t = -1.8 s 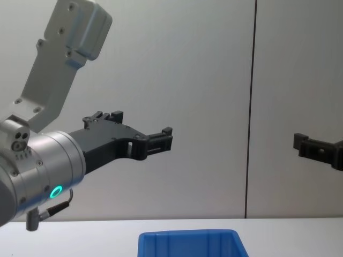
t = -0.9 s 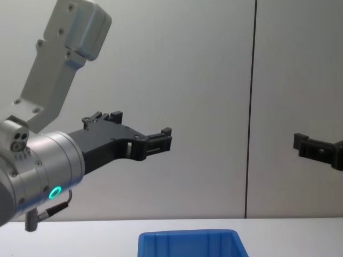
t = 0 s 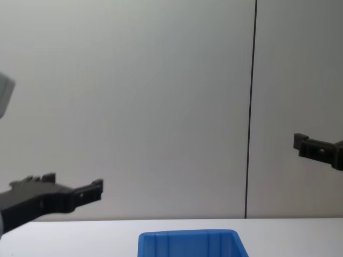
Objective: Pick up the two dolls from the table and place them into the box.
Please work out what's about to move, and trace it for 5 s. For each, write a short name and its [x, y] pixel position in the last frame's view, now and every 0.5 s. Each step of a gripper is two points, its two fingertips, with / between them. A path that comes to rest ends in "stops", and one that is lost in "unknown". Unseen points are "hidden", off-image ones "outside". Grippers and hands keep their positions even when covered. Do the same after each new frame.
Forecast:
left gripper: [52, 178]/[100, 184] [36, 219]/[83, 220] [41, 239]/[86, 246] outside outside outside outside outside outside [118, 214]/[131, 220] [158, 197]/[176, 205]

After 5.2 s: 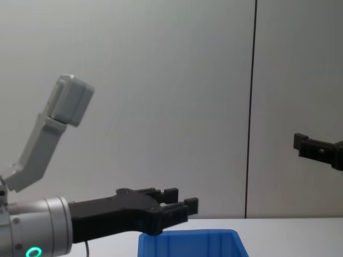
left gripper: [175, 195]/[195, 205] [157, 197]/[191, 214] [120, 189]/[159, 208] [82, 178]/[123, 198] [64, 173]/[107, 193] [58, 171]/[102, 191] stops
right gripper: [297, 141]/[342, 127] [297, 141]/[342, 127] [297, 141]/[342, 127] [303, 140]/[342, 127] [332, 161]/[342, 148] outside outside outside outside outside outside

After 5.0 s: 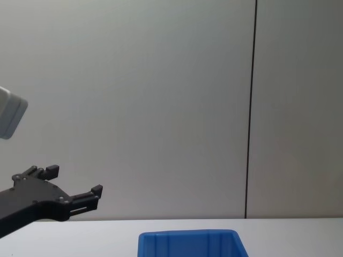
pink toy pig: hidden hidden hidden [341, 229] [310, 193] [259, 175] [206, 254] hidden hidden hidden hidden
right gripper: outside outside outside [338, 241]/[342, 236] [297, 202]/[314, 197] [247, 184]/[263, 180] [189, 183]/[219, 176] [169, 188]/[211, 178] [208, 196]/[251, 185] [261, 221]/[308, 210] outside

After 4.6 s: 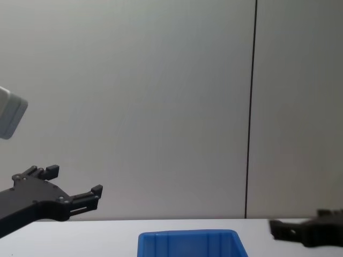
brown toy animal: hidden hidden hidden hidden hidden hidden [273, 252] [235, 250] [203, 249] [196, 253] [191, 256]
right gripper: [272, 227]/[320, 216] outside outside outside outside outside outside outside [208, 195]/[240, 183] [222, 186]/[262, 173] [233, 179]/[280, 164]

